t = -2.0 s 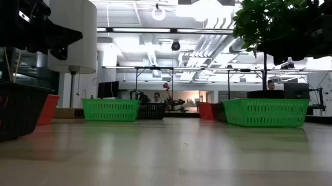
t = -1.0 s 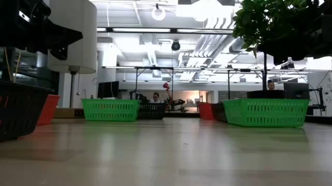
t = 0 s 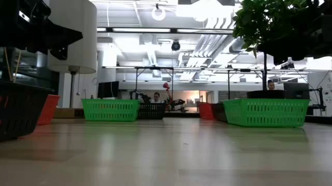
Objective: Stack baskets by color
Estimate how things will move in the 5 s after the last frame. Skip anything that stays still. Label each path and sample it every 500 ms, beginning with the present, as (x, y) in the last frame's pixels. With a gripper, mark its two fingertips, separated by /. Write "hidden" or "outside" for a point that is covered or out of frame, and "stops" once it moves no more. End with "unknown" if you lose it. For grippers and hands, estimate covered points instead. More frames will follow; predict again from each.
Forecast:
robot's right gripper: (257, 49)/(257, 49) (257, 49)/(257, 49) (257, 49)/(257, 49) (257, 49)/(257, 49) (257, 49)/(257, 49) (257, 49)/(257, 49) (257, 49)/(257, 49) (257, 49)/(257, 49) (257, 49)/(257, 49) outside (248, 19)/(242, 29)

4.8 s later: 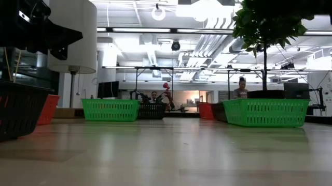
green plastic basket: (266, 113) (266, 113) (266, 113) (265, 112) (208, 71) (139, 58) (114, 78) (122, 91) (128, 100) (128, 106) (129, 107)
green plastic basket: (110, 110) (110, 110) (110, 110) (110, 110) (110, 110) (110, 110) (110, 110) (121, 110) (127, 110) stops
robot's right gripper: outside/(244, 6) (261, 46)/(255, 54) (271, 96)/(262, 95) (276, 119)/(267, 115) (213, 69)/(213, 69) (133, 48)/(133, 48) (110, 74)/(110, 74) (121, 88)/(121, 88) (126, 93)/(126, 92) (131, 92)/(129, 86) (148, 76)/(146, 73)

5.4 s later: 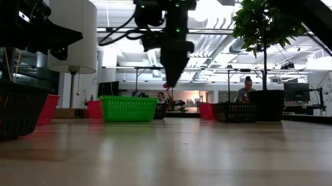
robot's left gripper: (82, 36)/(82, 36) (82, 36)/(82, 36) (82, 35)/(82, 35) (81, 17)/(81, 17) (96, 15)/(94, 9) (103, 13)/(98, 5) outside outside outside outside outside
robot's right gripper: (175, 87)/(171, 87) (173, 60)/(172, 64) (170, 21)/(169, 32) (170, 21)/(169, 32) (189, 23)/(187, 30) (227, 18)/(227, 19) (227, 29)/(227, 29) (226, 32)/(226, 32) stops

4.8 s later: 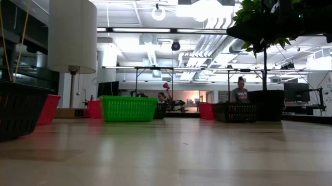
green plastic basket: hidden hidden (114, 17) (119, 42) (124, 66) (127, 82) (128, 94) (131, 94) (132, 97) (132, 101) (132, 105)
robot's left gripper: outside outside (88, 21)/(88, 21) (108, 61)/(108, 61) (104, 76)/(104, 76) (102, 88)/(102, 88) (101, 88)/(107, 86) (109, 75)/(121, 71) (93, 77)/(106, 73) (127, 68)/(136, 65) (150, 80)/(151, 80)

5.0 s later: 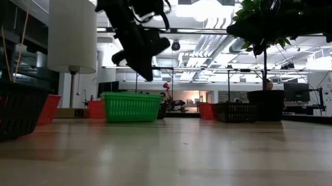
robot's left gripper: (150, 80)/(151, 80) (150, 93)/(150, 93) (152, 95)/(152, 95) (151, 96)/(151, 96) (152, 47)/(152, 47) (123, 2)/(123, 2) (108, 29)/(108, 29) (109, 23)/(109, 23) (106, 17)/(106, 17) stops

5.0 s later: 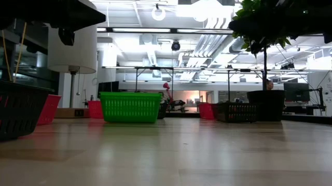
robot's right gripper: (228, 26)/(228, 26) (231, 22)/(231, 22) (208, 34)/(208, 35) (237, 93)/(238, 88) (241, 110)/(240, 103) (240, 110)/(240, 109) (240, 109)/(240, 109) (211, 69)/(211, 69) (201, 50)/(201, 50) (198, 48)/(198, 48) (198, 48)/(198, 48)

